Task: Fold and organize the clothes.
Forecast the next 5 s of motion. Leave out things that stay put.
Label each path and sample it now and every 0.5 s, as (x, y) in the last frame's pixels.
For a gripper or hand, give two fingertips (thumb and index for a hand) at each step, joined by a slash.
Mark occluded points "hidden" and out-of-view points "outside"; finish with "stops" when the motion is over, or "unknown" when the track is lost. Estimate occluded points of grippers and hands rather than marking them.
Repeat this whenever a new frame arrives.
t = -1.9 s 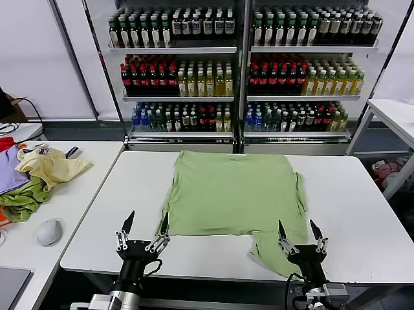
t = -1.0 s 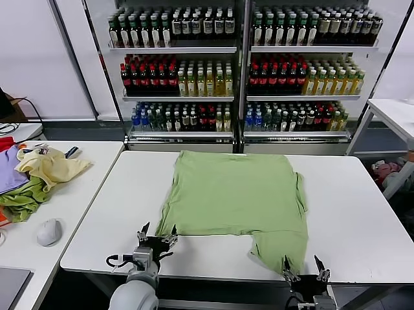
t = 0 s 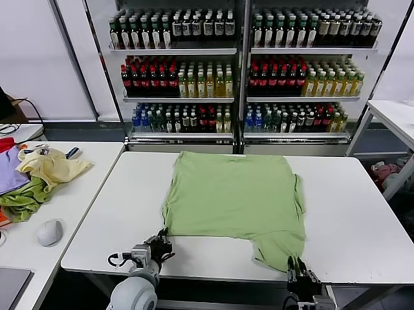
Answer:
light green shirt: (238, 202) (237, 195) (235, 188) (234, 182) (234, 181) (234, 181) (234, 182) (234, 185) (232, 195) (228, 212) (227, 216)
human hand: outside outside outside (404, 124)/(395, 127) (405, 131)/(396, 133) (404, 137)/(396, 140) (403, 139)/(394, 144) (403, 140)/(394, 145) outside outside (401, 116)/(393, 120)
robot's left gripper: (165, 234)/(167, 234) (166, 212)/(167, 212) (169, 194)/(171, 194) (172, 186)/(173, 186) (166, 184)/(173, 186) (157, 193)/(177, 196) (165, 200)/(176, 201) (171, 205)/(172, 205) (164, 220)/(165, 220) (152, 240)/(155, 240) (135, 219)/(154, 220)
robot's right gripper: (296, 258)/(292, 258) (301, 222)/(299, 222) (297, 188)/(295, 188) (282, 175)/(281, 176) (291, 179)/(279, 181) (311, 197)/(287, 198) (303, 208)/(292, 208) (301, 212)/(298, 213) (303, 225)/(301, 225) (309, 232)/(299, 234) (311, 203)/(286, 205)

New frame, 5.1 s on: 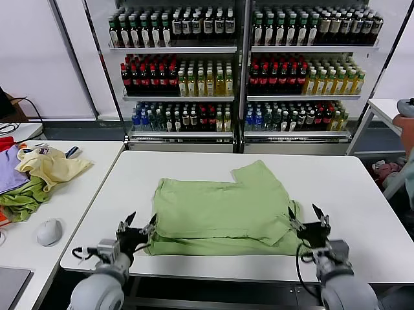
light green shirt: (226, 216) (226, 216) (226, 216) (226, 216) (224, 214) (223, 214) (223, 217) (223, 221) (224, 225) (224, 226) (220, 225)
human hand: (401, 116)/(393, 120) (396, 115)/(382, 120) (409, 110)/(378, 126) (408, 112)/(378, 129) (411, 111)/(381, 129) (409, 116)/(392, 126) (408, 128)/(400, 132) (409, 139)/(401, 143) (408, 145)/(400, 147) (406, 147)/(394, 158) (400, 139)/(384, 163)
robot's left gripper: (133, 212)/(155, 213) (144, 185)/(167, 187) (151, 181)/(172, 182) (154, 182)/(171, 183) (162, 185)/(167, 185) (161, 181)/(162, 181) (160, 186)/(161, 186) (161, 206)/(162, 206) (152, 211)/(162, 212) (141, 218)/(165, 217) (147, 225)/(159, 224)
robot's right gripper: (307, 195)/(281, 198) (283, 169)/(261, 171) (275, 163)/(255, 166) (267, 171)/(254, 173) (261, 175)/(258, 176) (263, 172)/(262, 172) (273, 175)/(272, 175) (281, 196)/(279, 196) (286, 205)/(274, 206) (294, 209)/(270, 211) (293, 208)/(269, 210)

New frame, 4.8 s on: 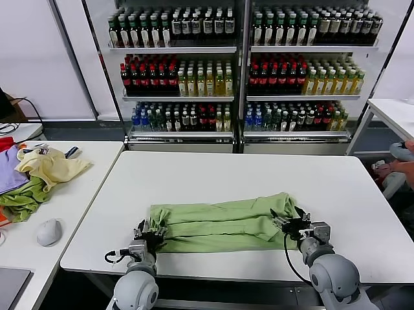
light green shirt: (224, 226) (215, 224) (177, 220) (182, 218) (197, 215) (207, 216) (208, 218) (208, 218) (208, 218) (206, 218) (170, 211)
human hand: (408, 142)/(391, 167) (389, 134)/(375, 157) (404, 103)/(391, 126) outside outside outside outside (409, 150)/(403, 152) (412, 154)/(406, 158) (403, 137)/(400, 151) (391, 97)/(386, 117)
robot's left gripper: (144, 224)/(163, 222) (145, 223)/(150, 223) (106, 210)/(108, 209) (132, 189)/(133, 189) (186, 186)/(187, 186) (220, 188)/(225, 184) (200, 195)/(214, 185) (160, 211)/(182, 205) (167, 216)/(184, 214) (174, 214)/(178, 213) (150, 200)/(151, 200)
robot's right gripper: (294, 208)/(270, 211) (294, 206)/(270, 208) (291, 204)/(267, 207) (293, 206)/(269, 208) (293, 206)/(268, 209) (291, 206)/(266, 209) (286, 206)/(263, 209) stops

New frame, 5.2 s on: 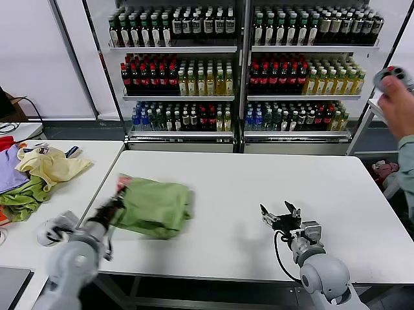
light green shirt: (152, 207) (126, 195) (185, 196) (205, 204) (213, 207) (215, 206) (222, 203) (238, 199) (242, 200) stops
robot's left gripper: (124, 190)/(126, 189) (127, 168)/(129, 167) (204, 179)/(206, 178) (237, 182)/(249, 182) (195, 184)/(219, 183) (158, 194)/(183, 192) (151, 201)/(177, 199) (150, 204)/(176, 202) (151, 207)/(179, 206) (148, 210)/(177, 210) (148, 210)/(178, 210)
robot's right gripper: (284, 203)/(260, 207) (286, 202)/(262, 206) (294, 197)/(269, 200) (295, 194)/(270, 196) (275, 193)/(251, 195) (258, 199)/(239, 201) (256, 198)/(251, 199) (274, 184)/(270, 185) (297, 180)/(278, 183) (318, 192)/(289, 195) (328, 202)/(297, 203)

